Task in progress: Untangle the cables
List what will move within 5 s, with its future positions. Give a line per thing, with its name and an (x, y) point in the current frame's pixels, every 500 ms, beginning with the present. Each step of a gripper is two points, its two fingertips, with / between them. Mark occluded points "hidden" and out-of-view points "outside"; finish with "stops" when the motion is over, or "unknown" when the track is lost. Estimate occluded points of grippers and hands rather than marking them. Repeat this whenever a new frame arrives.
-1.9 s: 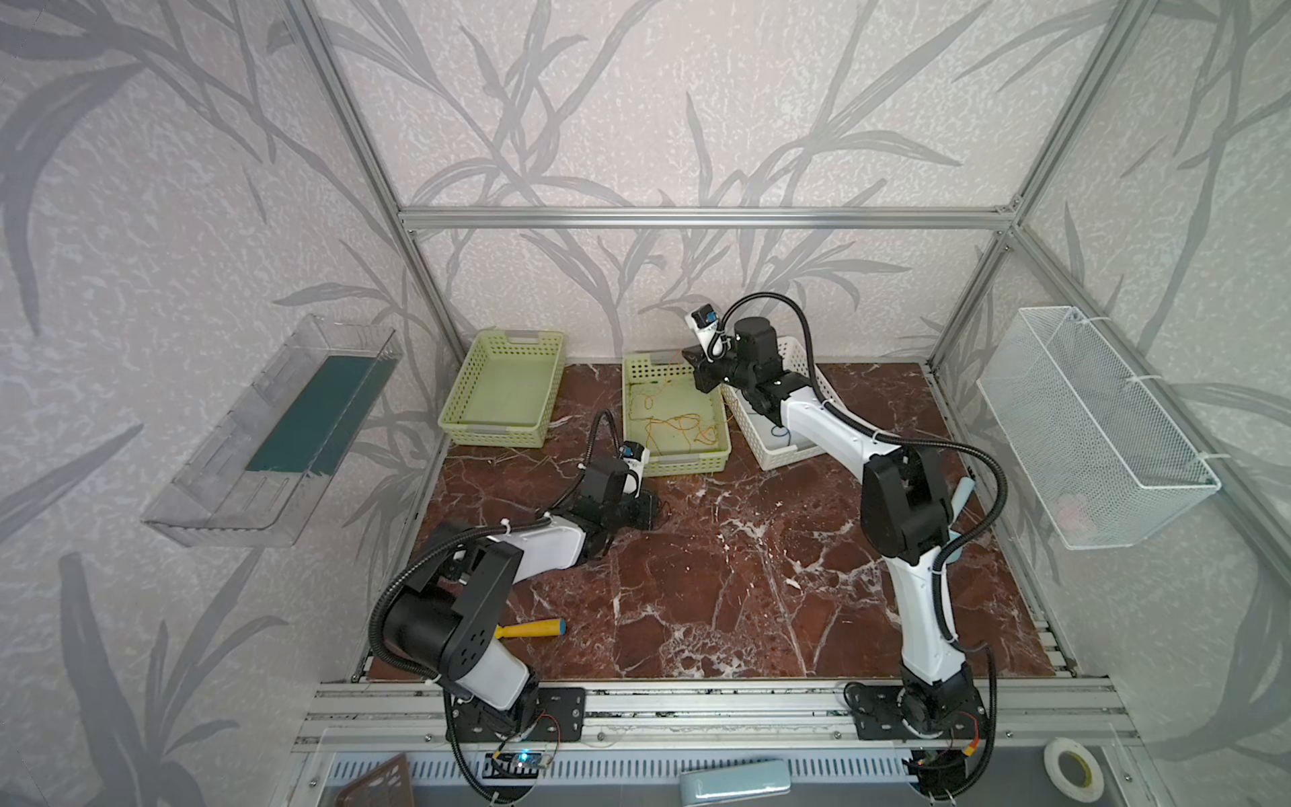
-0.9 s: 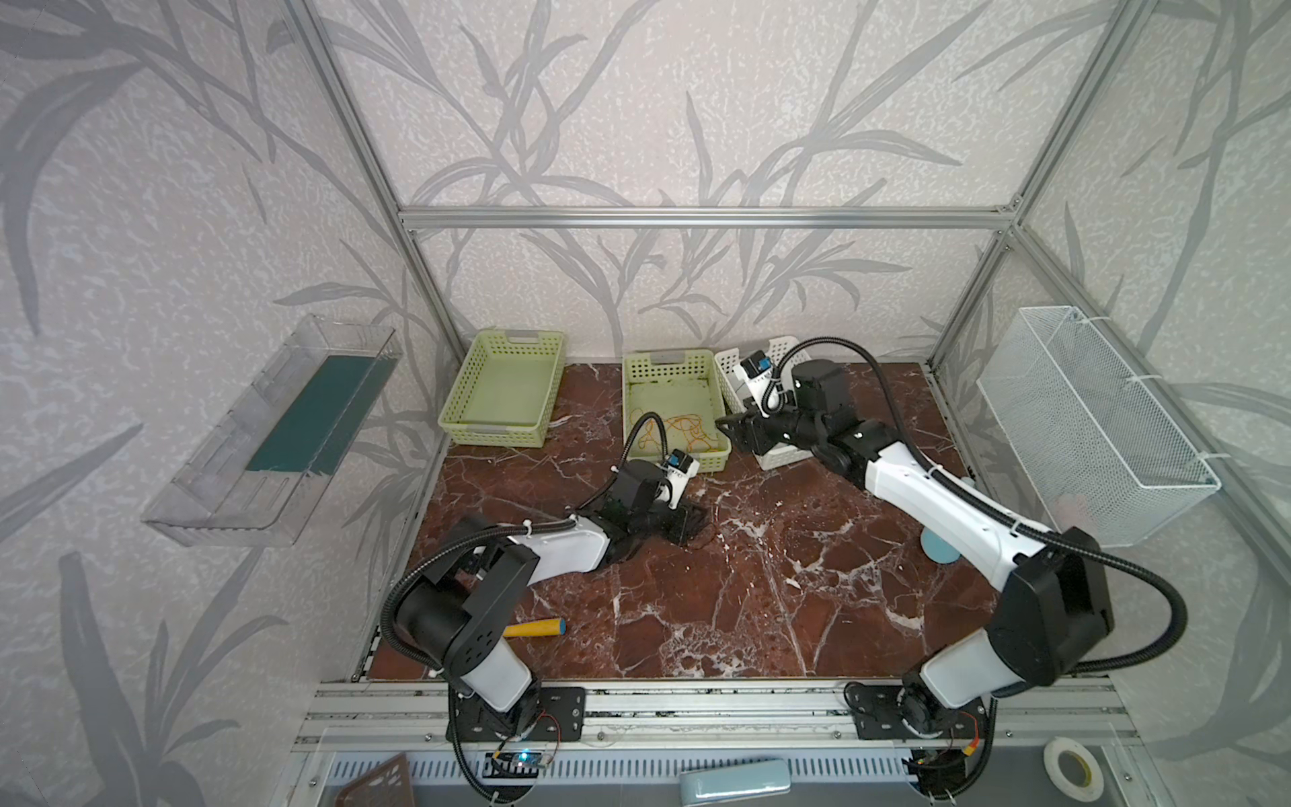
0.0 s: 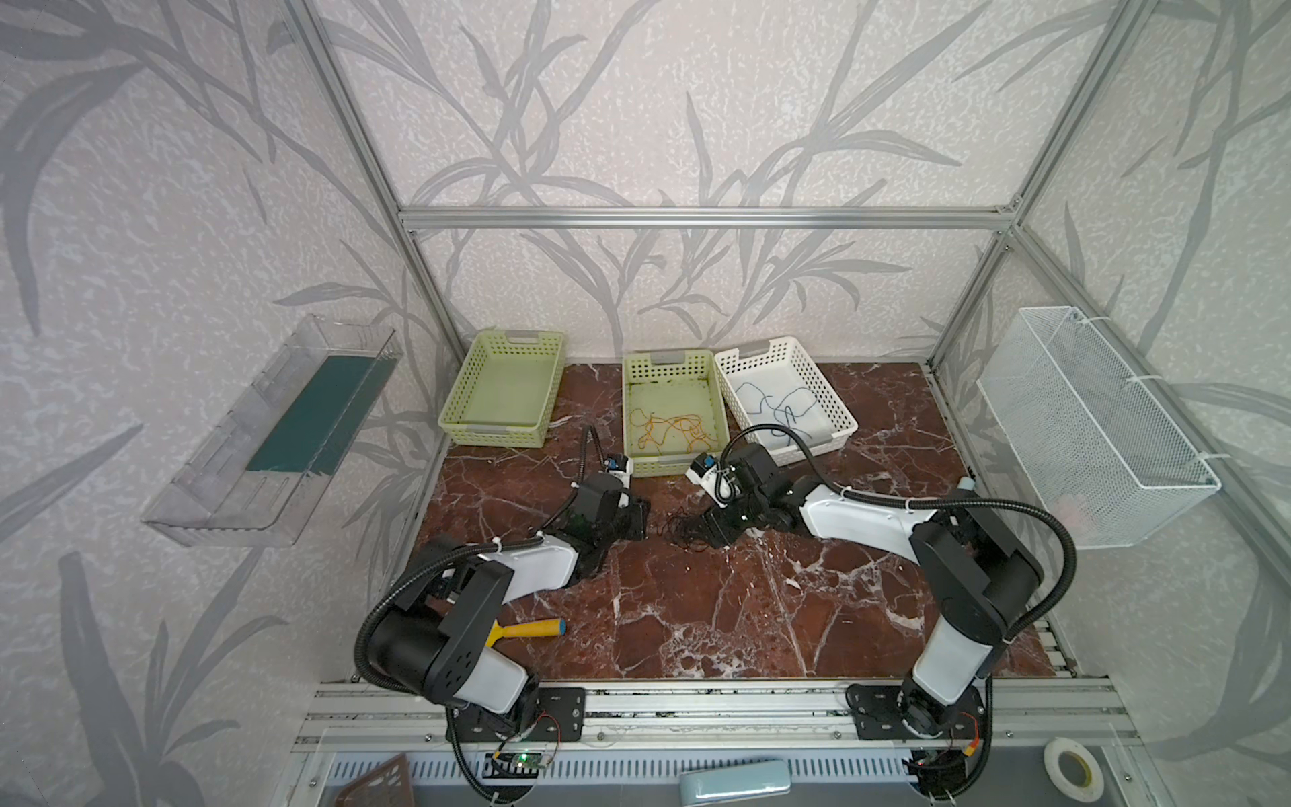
thin black cable: (686, 529) (686, 529) (686, 529) (691, 521) (694, 498) (636, 504) (670, 500) (683, 500) (684, 495) (693, 480) (707, 466)
thin black cable: (696, 531) (696, 531) (696, 531) (704, 523) (743, 500) (768, 506) (724, 503) (700, 508) (697, 508) (709, 500) (736, 490)
robot's left gripper: (634, 504)/(649, 506) (646, 514)/(661, 513) (651, 520)/(663, 518) (658, 512)/(658, 512) (645, 449)/(645, 449) (640, 413)/(640, 413) (671, 407)/(671, 407) (706, 406)/(706, 406) (705, 400)/(705, 400) (703, 386)/(703, 387) (656, 368)/(657, 368)
robot's right gripper: (690, 531)/(709, 513) (687, 529)/(702, 516) (685, 524)/(699, 513) (700, 515)/(707, 511) (751, 499)/(757, 497) (768, 505)/(779, 503) (700, 499)/(718, 488) (685, 508)/(698, 499) (681, 506)/(690, 499) (689, 505)/(690, 504) (730, 497)/(732, 497)

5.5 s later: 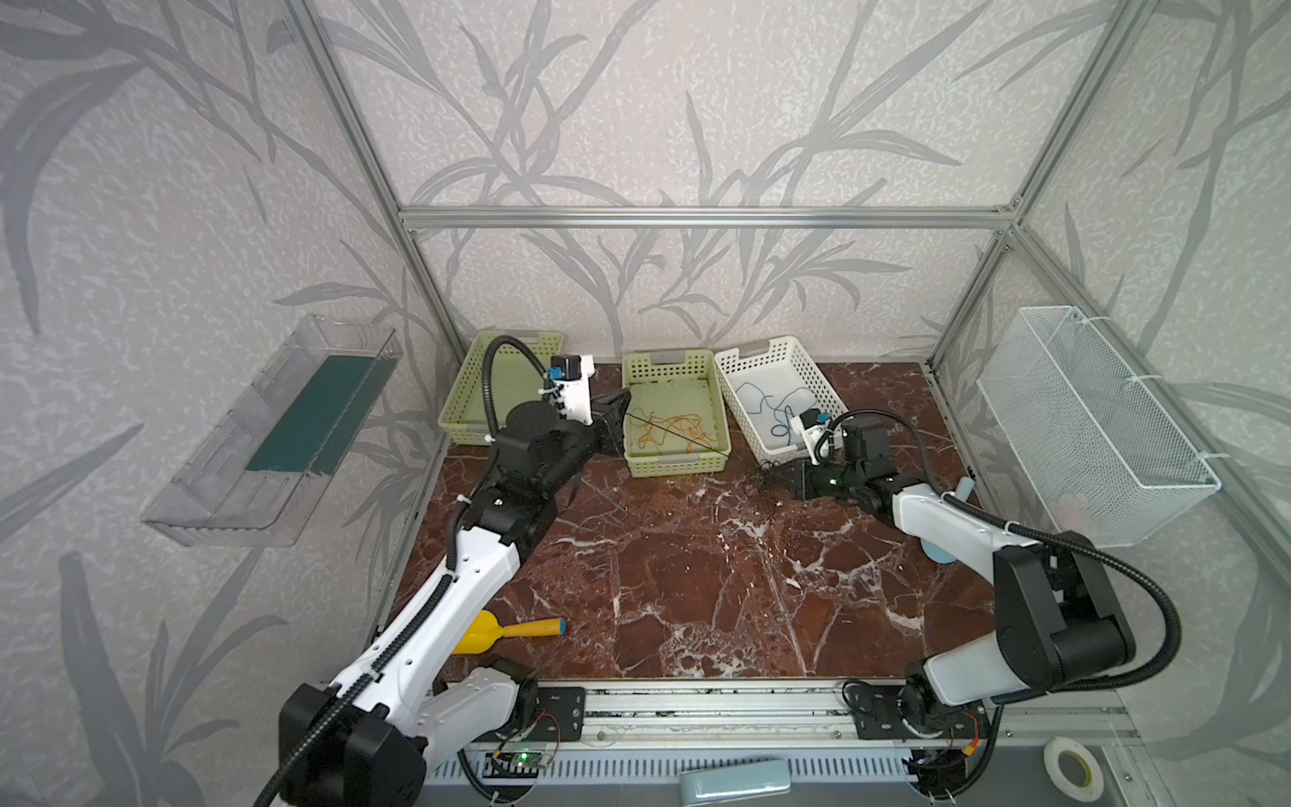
thin black cable: (722, 456) (737, 499) (742, 505) (744, 506) (744, 506) (744, 506) (747, 506) (750, 506) (750, 506) (750, 501) (752, 490)
thin black cable: (769, 480) (769, 499) (764, 504) (761, 506) (761, 506) (761, 506) (762, 506) (764, 506) (761, 507) (767, 502) (785, 487)
robot's left gripper: (626, 392)/(626, 392) (624, 466)/(624, 466) (608, 469)/(637, 468) (709, 481)/(730, 503) (713, 496)/(729, 523) (725, 485)/(737, 510) (738, 500)/(738, 500) (742, 490)/(742, 490) (741, 492)/(741, 493) (729, 496)/(729, 496) (682, 463)/(682, 464)
robot's right gripper: (772, 473)/(774, 473) (778, 498)/(779, 498) (769, 507)/(770, 507) (763, 506)/(764, 506) (760, 504)/(761, 504) (758, 505)/(759, 505) (755, 501)/(771, 493) (773, 498)/(798, 495) (748, 498)/(770, 494) (751, 500)/(753, 499) (805, 477)/(807, 477)

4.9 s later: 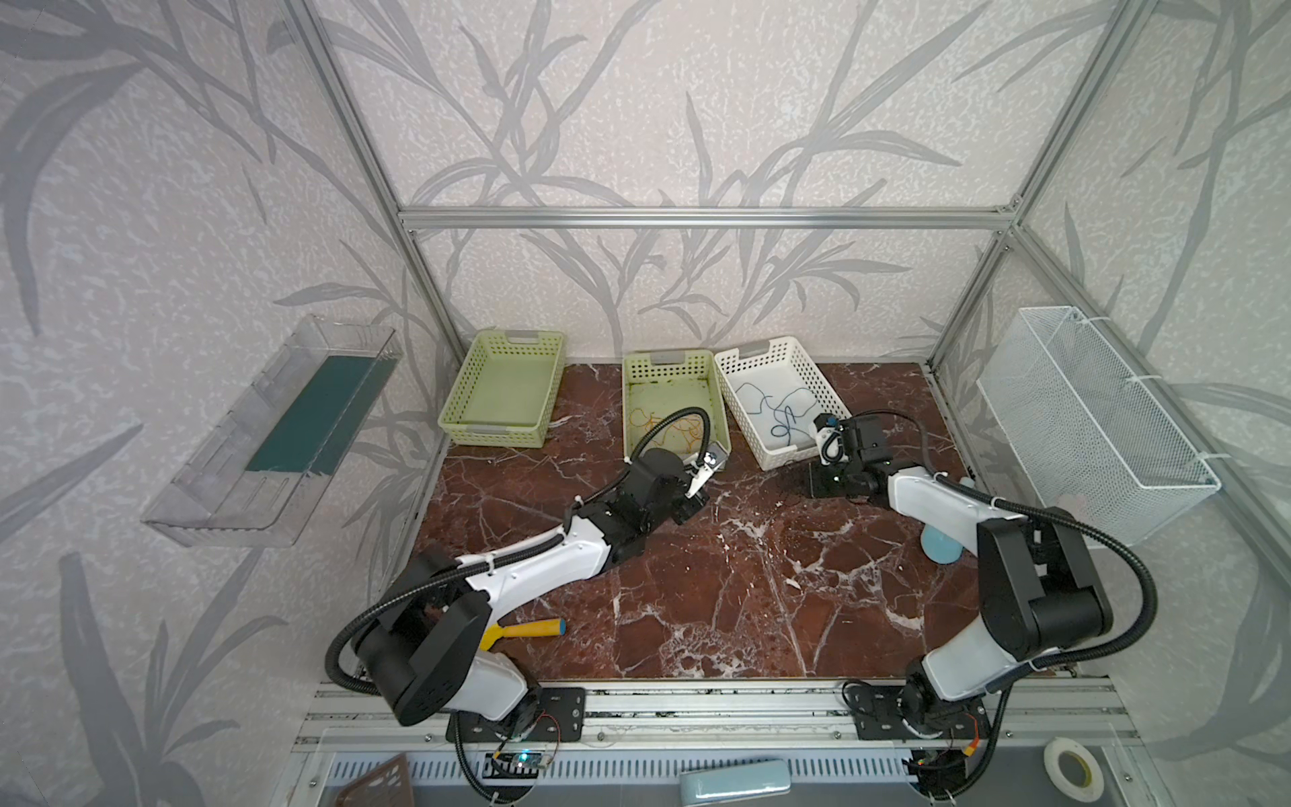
thin black cable: (754, 490) (742, 488) (739, 492) (743, 502) (754, 510) (754, 510) (754, 510) (754, 512) (752, 516) (745, 512) (731, 492)
thin black cable: (783, 488) (795, 484) (793, 489) (783, 500) (775, 506) (772, 508) (769, 509) (765, 513) (760, 520) (755, 521) (755, 509)
robot's left gripper: (698, 468)/(698, 468) (650, 451)/(650, 451) (646, 455)/(646, 455) (643, 476)/(660, 487) (723, 489)/(745, 517) (746, 489)/(766, 514) (758, 500)/(759, 500) (759, 499)/(759, 499) (755, 505)/(755, 505) (758, 495)/(758, 496) (694, 443)/(694, 443)
robot's right gripper: (799, 479)/(801, 479) (820, 477)/(821, 477) (815, 478)/(818, 478) (797, 500)/(799, 499) (788, 495)/(789, 494) (786, 485)/(788, 484) (784, 489)/(794, 483) (783, 503)/(804, 495) (756, 516)/(777, 512) (756, 512)/(758, 512) (768, 502)/(770, 502)

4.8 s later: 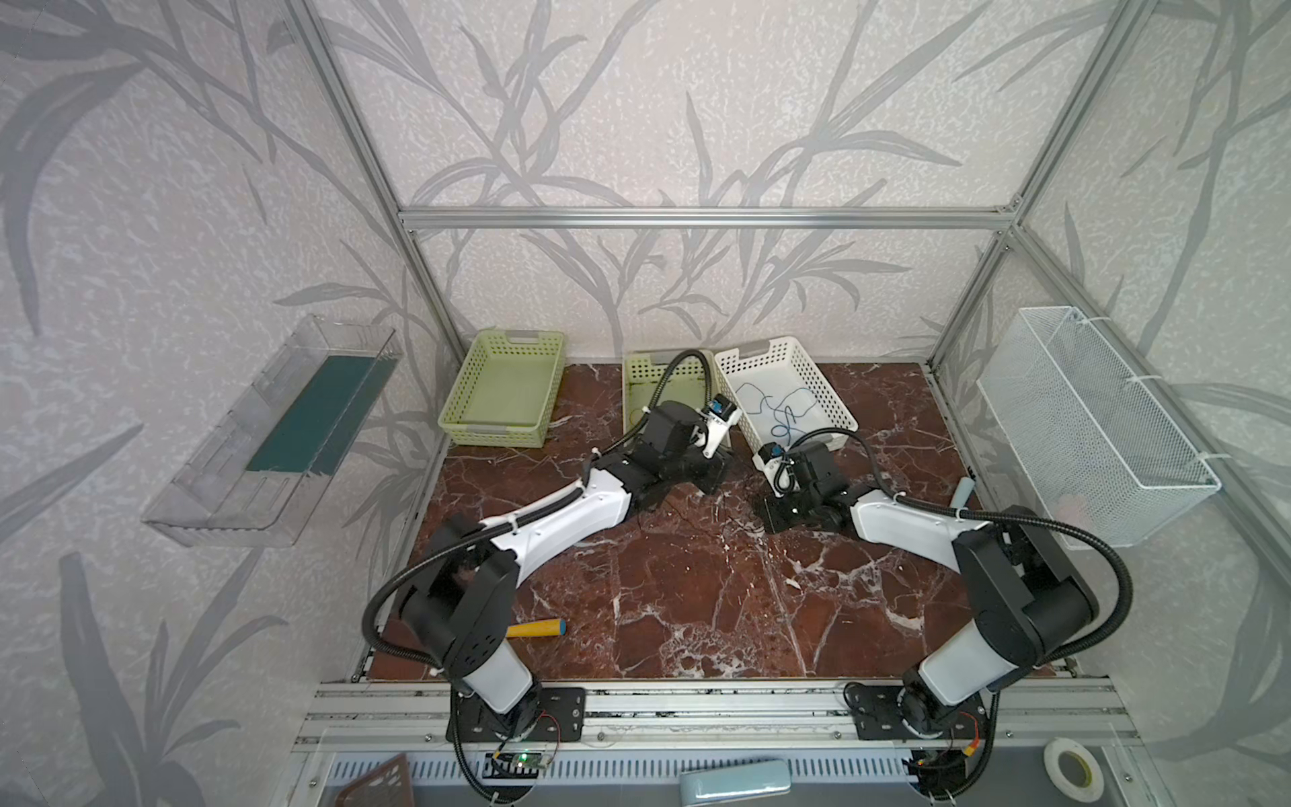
thin black cable: (736, 504) (722, 474) (714, 474) (708, 486) (703, 499) (698, 507) (695, 503) (695, 499) (695, 502) (694, 507) (705, 508)
thin black cable: (750, 521) (762, 492) (771, 490) (752, 500) (733, 509) (718, 515) (714, 509) (715, 504) (714, 510) stops
robot's left gripper: (733, 455)/(733, 455) (675, 449)/(675, 449) (662, 454)/(662, 454) (680, 463)/(680, 463) (695, 469)/(695, 470) (709, 464)/(709, 464) (707, 454)/(707, 454) (702, 454)/(703, 455) (712, 431)/(713, 431) (724, 437)/(724, 437) (733, 452)/(733, 452)
robot's right gripper: (755, 510)/(756, 510) (794, 486)/(795, 485) (832, 494)/(834, 494) (831, 495)/(854, 493) (730, 513)/(749, 492) (698, 502)/(712, 484) (705, 487)/(706, 486) (727, 480)/(729, 478) (727, 496)/(740, 483) (733, 484)/(749, 467) (739, 455)/(753, 447)

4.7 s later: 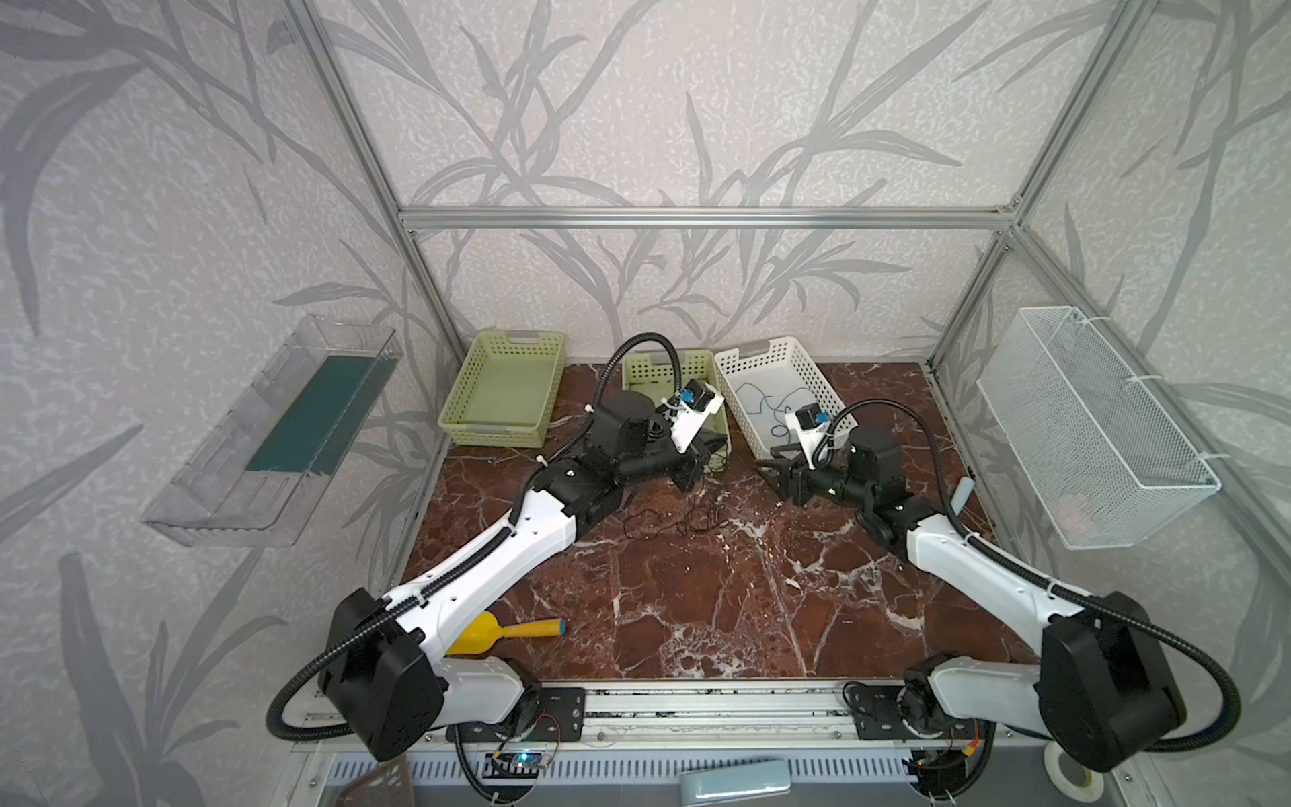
thin black cable: (694, 508) (712, 508) (717, 512) (721, 515) (725, 517) (725, 518) (723, 512) (716, 504) (707, 500) (706, 493) (696, 477)
thin black cable: (714, 516) (724, 516) (728, 522) (730, 525) (732, 527) stops
robot's left gripper: (726, 441)/(726, 441) (738, 460)/(738, 460) (749, 472)/(749, 472) (754, 478)/(754, 478) (764, 484)/(764, 484) (768, 485)/(768, 485) (743, 478)/(743, 478) (698, 456)/(698, 456) (688, 459)/(688, 459) (677, 461)/(677, 461) (673, 434)/(673, 434)
robot's right gripper: (752, 465)/(769, 452) (734, 462)/(749, 458) (741, 464)/(755, 465) (767, 462)/(779, 463) (748, 481)/(760, 485) (744, 499)/(754, 501) (778, 479)/(779, 480) (791, 469)/(792, 469) (791, 475)/(792, 475) (767, 515)/(770, 514) (759, 533)/(766, 531)

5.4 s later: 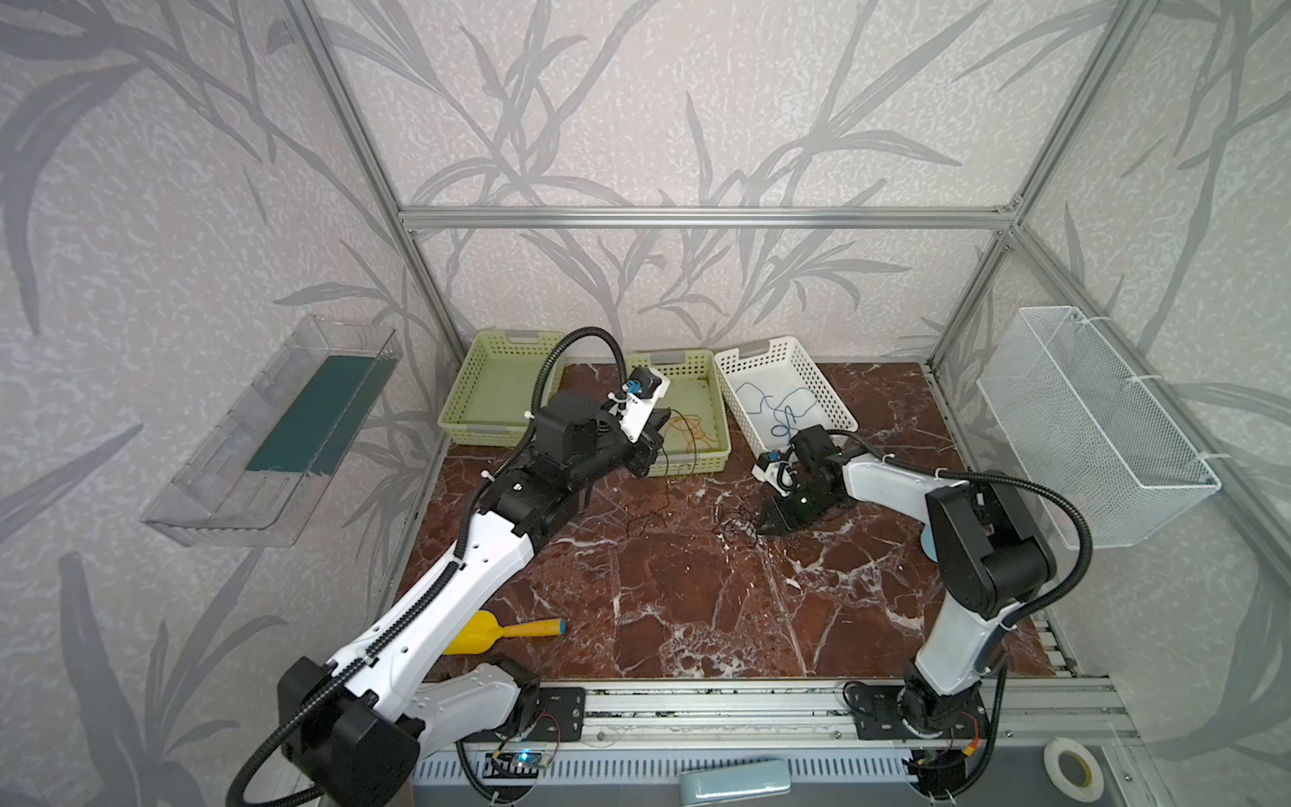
thin black cable: (680, 464) (650, 410) (582, 374) (516, 336) (509, 380) (516, 404) (523, 416) (543, 422) (573, 436) stops
green perforated basket: (504, 389) (504, 389) (504, 389) (504, 389) (504, 389) (504, 389) (506, 391) (522, 401) (551, 416) stops
robot's left gripper: (669, 414)/(669, 414) (639, 335)/(639, 335) (571, 249)/(571, 249) (485, 207)/(485, 207) (473, 262)/(473, 262) (487, 331)/(487, 331) (515, 396)/(515, 396) (559, 427)/(559, 427) (571, 439)/(595, 438) (619, 431)/(648, 441) (699, 488)/(723, 503)
robot's right gripper: (758, 532)/(770, 528) (752, 516)/(768, 509) (720, 486)/(737, 471) (699, 495)/(715, 479) (704, 506)/(720, 490) (709, 519)/(725, 505) (711, 510)/(729, 495) (721, 504)/(740, 489) (746, 506)/(769, 498) (757, 501)/(778, 497) (762, 497)/(774, 495)

